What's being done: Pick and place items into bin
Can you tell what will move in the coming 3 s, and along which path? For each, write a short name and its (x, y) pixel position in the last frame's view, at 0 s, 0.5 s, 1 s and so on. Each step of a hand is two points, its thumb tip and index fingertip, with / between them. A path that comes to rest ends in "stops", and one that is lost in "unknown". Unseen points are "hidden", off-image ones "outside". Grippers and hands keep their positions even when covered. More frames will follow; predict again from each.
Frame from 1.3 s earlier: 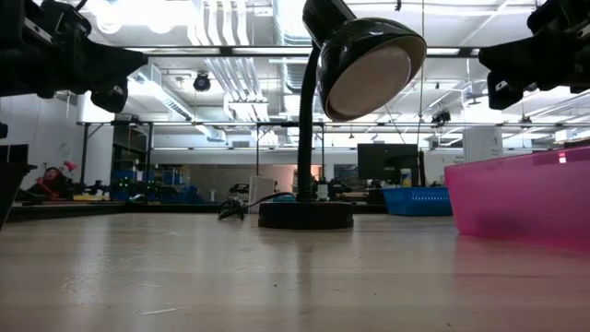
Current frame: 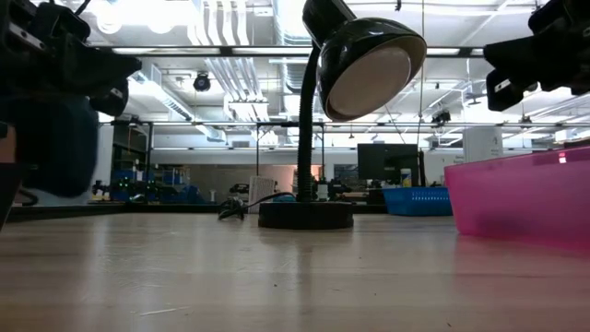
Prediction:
human hand: outside outside (234, 200)/(231, 209) (258, 204)/(252, 213) (316, 204)/(311, 214) (352, 205)/(348, 214) (358, 206)/(353, 215)

